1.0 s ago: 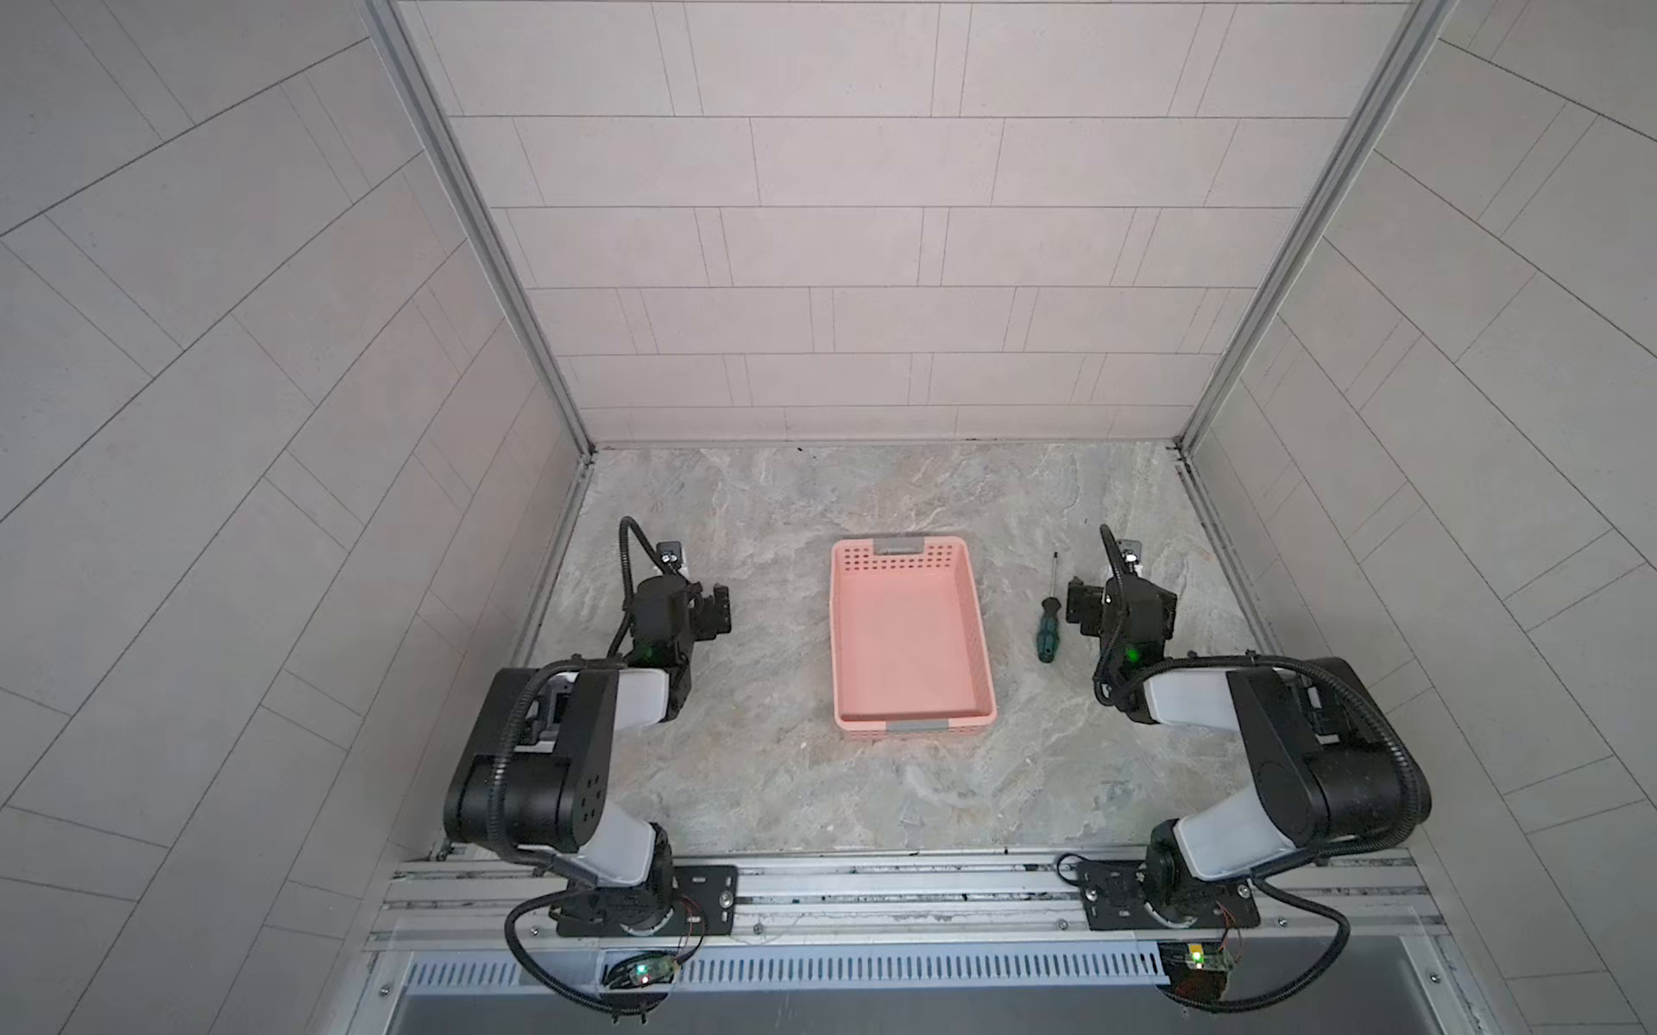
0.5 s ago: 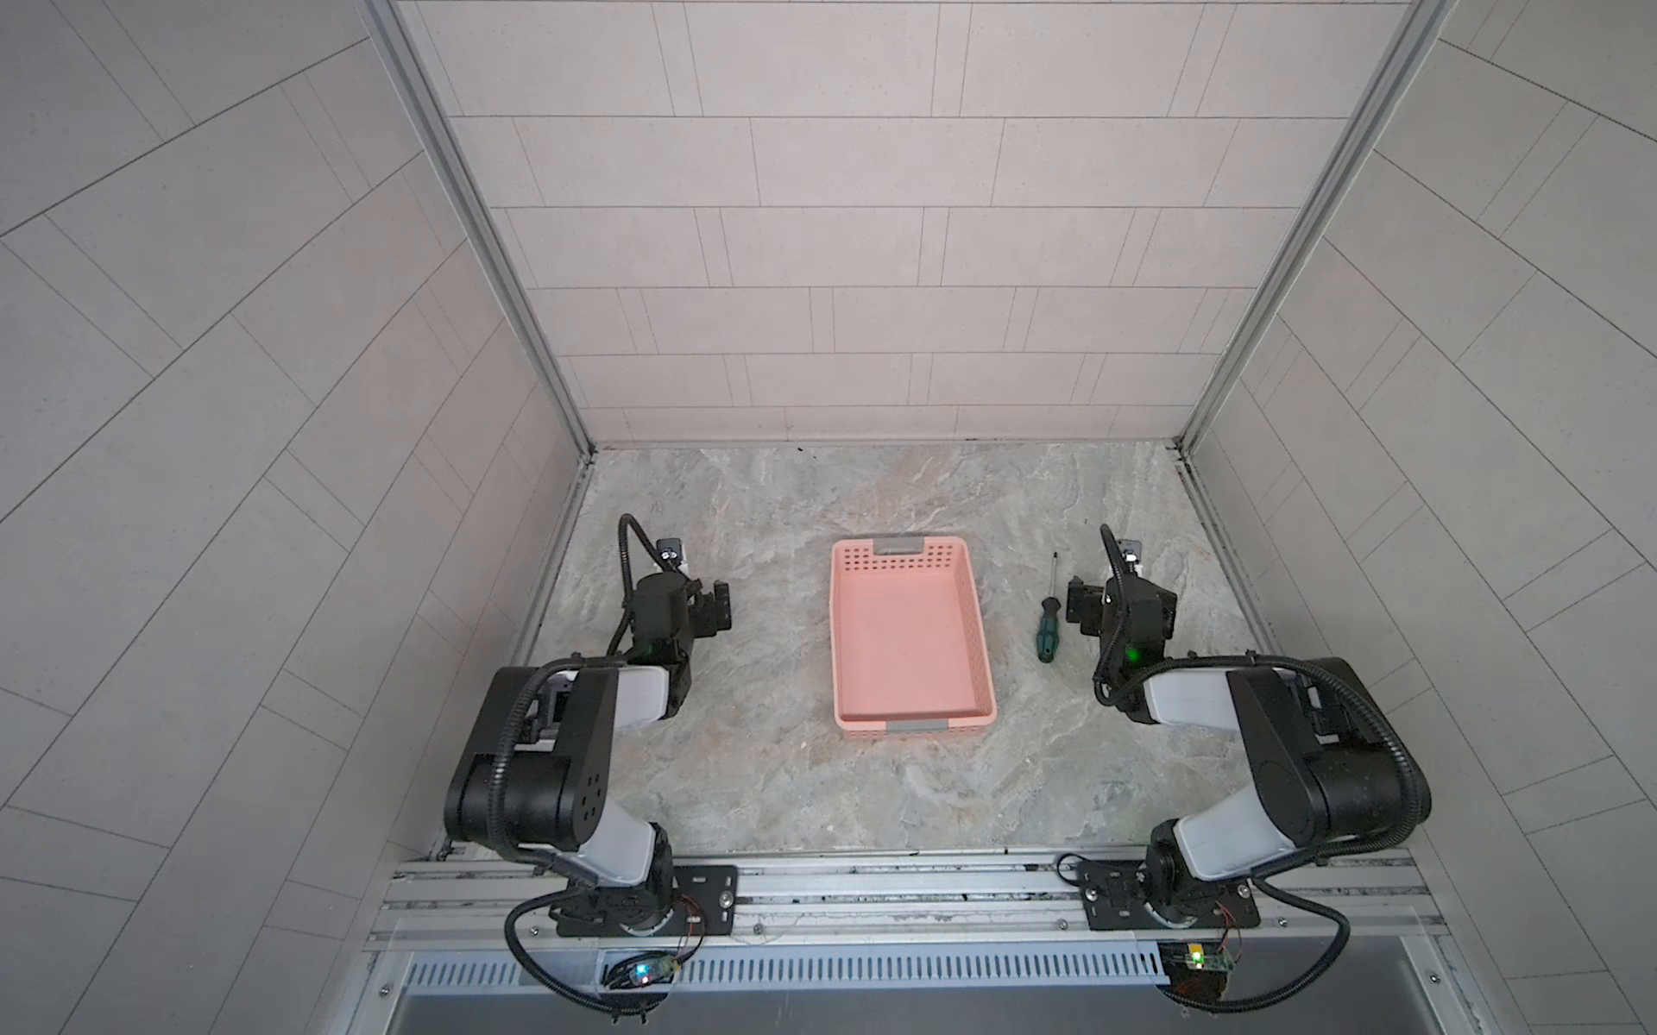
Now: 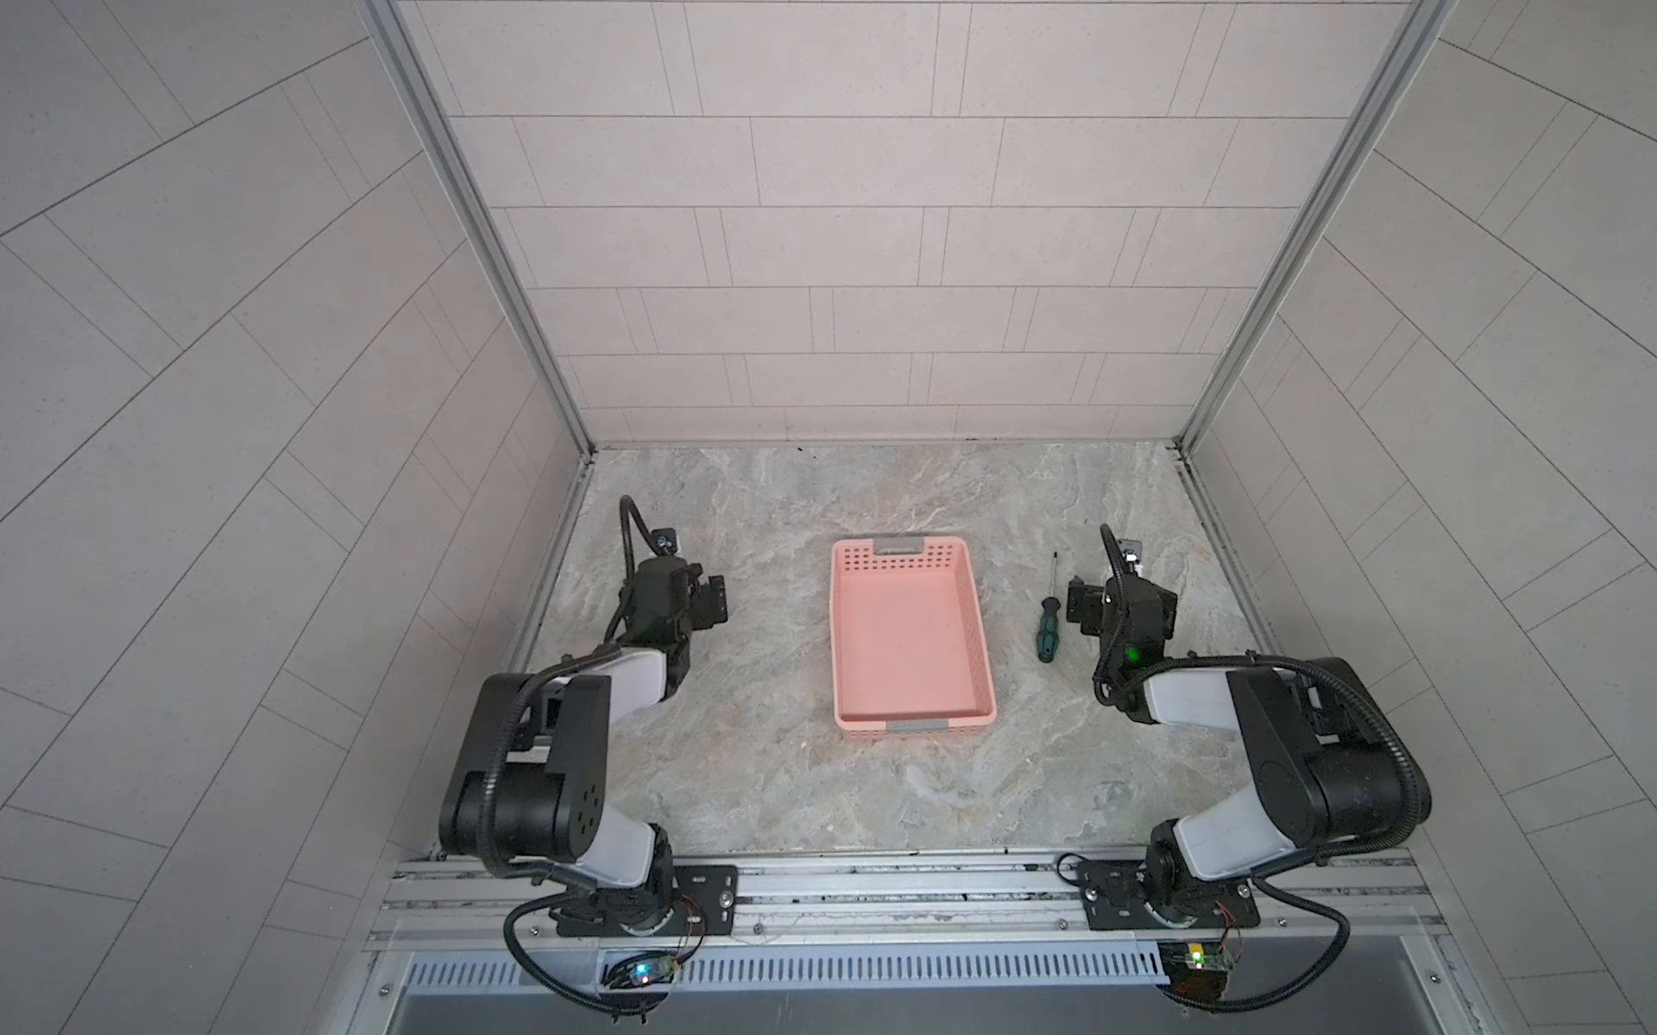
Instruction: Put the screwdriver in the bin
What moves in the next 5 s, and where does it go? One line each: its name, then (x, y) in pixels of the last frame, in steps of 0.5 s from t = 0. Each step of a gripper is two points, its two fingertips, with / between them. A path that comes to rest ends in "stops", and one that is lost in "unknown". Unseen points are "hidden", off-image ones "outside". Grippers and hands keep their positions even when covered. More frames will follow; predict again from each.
green-handled screwdriver: (1049, 613) (1049, 613) (1049, 613) (1048, 613) (1045, 611) (1038, 589) (945, 606) (909, 637) stops
left gripper: (717, 580)/(702, 587) (724, 529)/(706, 537) (749, 536)/(731, 541) (747, 533)/(729, 538) (751, 533)/(733, 538) (748, 530)/(729, 537) (730, 528)/(709, 538) (725, 536)/(707, 543) (728, 538)/(709, 546) (716, 520)/(698, 531) (717, 520)/(699, 530)
right gripper: (1074, 582)/(1090, 590) (1081, 525)/(1097, 533) (1049, 582)/(1069, 586) (1035, 614)/(1058, 616) (1032, 617)/(1053, 618) (1027, 595)/(1048, 595) (935, 616)/(955, 608) (898, 649)/(919, 642) (896, 649)/(919, 642) (916, 588)/(942, 581) (1040, 532)/(1067, 529)

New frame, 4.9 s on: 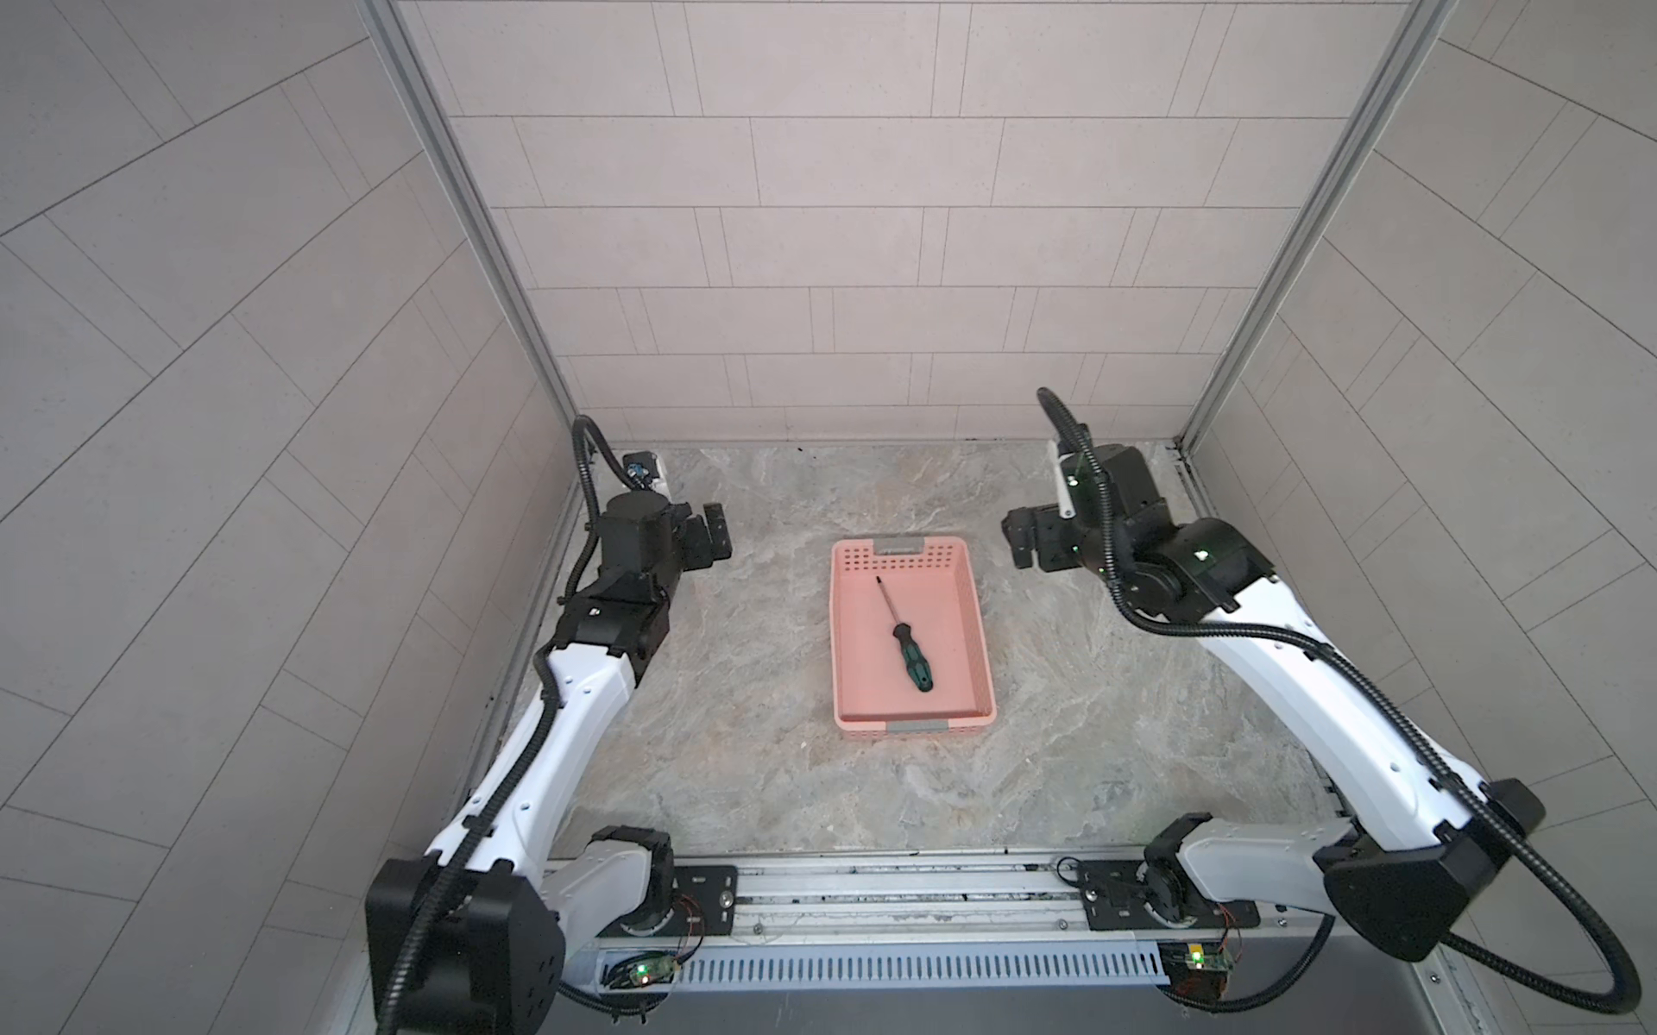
left gripper: (715, 507)/(696, 517) (721, 552)/(704, 562) (715, 576)/(699, 586) stops
right gripper: (1012, 517)/(1041, 512) (1101, 568)/(1127, 571) (1110, 597)/(1132, 603) (1105, 608)/(1124, 616) (1093, 597)/(1111, 605) (1084, 593)/(1102, 600) (1075, 589)/(1093, 597) stops

